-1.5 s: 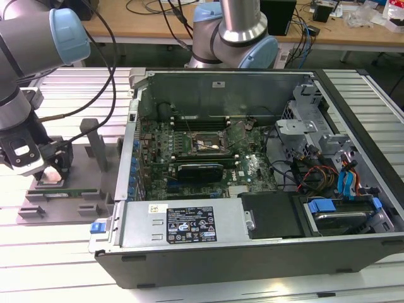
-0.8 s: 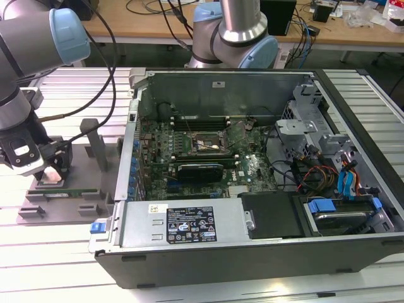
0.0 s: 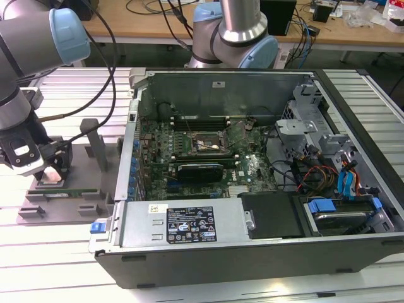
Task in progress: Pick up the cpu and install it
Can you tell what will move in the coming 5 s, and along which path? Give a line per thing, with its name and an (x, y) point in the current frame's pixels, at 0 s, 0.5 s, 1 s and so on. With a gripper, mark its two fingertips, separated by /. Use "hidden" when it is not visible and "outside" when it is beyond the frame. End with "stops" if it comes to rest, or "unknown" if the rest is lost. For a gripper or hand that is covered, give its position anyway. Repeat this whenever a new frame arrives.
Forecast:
square silver CPU: (52, 175) (51, 174) (51, 173) (50, 173) (49, 171) (48, 170) (47, 168) (46, 167) (45, 165) (44, 164) (43, 163)
gripper: (70, 186)/(50, 187) (70, 185)/(50, 187) (70, 185)/(49, 186) (69, 184)/(49, 185) (68, 183)/(48, 184) (68, 182)/(47, 183) (67, 181)/(46, 182) (66, 179)/(45, 181) (65, 178)/(44, 179) stops

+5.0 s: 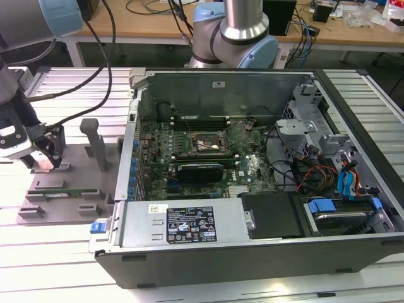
square silver CPU: (43, 163) (42, 162) (41, 161) (40, 159) (39, 157) (37, 155) (35, 153) (34, 152) (33, 150) (31, 148) (29, 145)
gripper: (64, 175)/(42, 177) (63, 175)/(41, 176) (62, 173)/(40, 175) (61, 172)/(39, 174) (60, 170)/(38, 172) (59, 168)/(36, 170) (58, 167)/(35, 168) (57, 166)/(34, 167) (56, 164)/(33, 166) (55, 163)/(32, 164) (53, 161)/(30, 162)

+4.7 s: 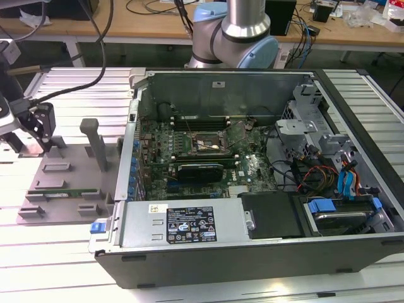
square silver CPU: (30, 147) (28, 144) (27, 141) (25, 138) (23, 135) (21, 131) (18, 128) (17, 125) (15, 122) (11, 118) (8, 111)
gripper: (54, 162)/(31, 163) (53, 159)/(29, 161) (51, 157)/(27, 158) (49, 154)/(25, 156) (47, 151)/(22, 152) (45, 148)/(20, 150) (43, 145)/(18, 146) (42, 143)/(16, 144) (40, 140)/(14, 141) (37, 136)/(11, 138) (34, 131)/(7, 132)

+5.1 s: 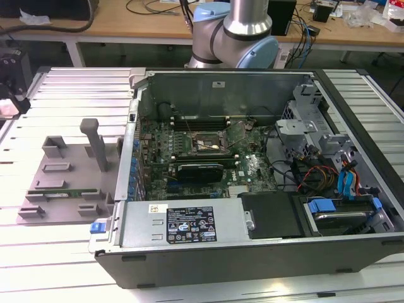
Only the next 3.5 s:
square silver CPU: (7, 109) (4, 106) (5, 104) (7, 103) (19, 103) (32, 103) (44, 103) (54, 104)
gripper: (33, 129)/(6, 131) (30, 124)/(2, 126) (30, 124)/(2, 126) (33, 124)/(5, 126) (41, 124)/(13, 125) (52, 124)/(25, 125) (67, 123)/(40, 124) (80, 123)/(53, 124)

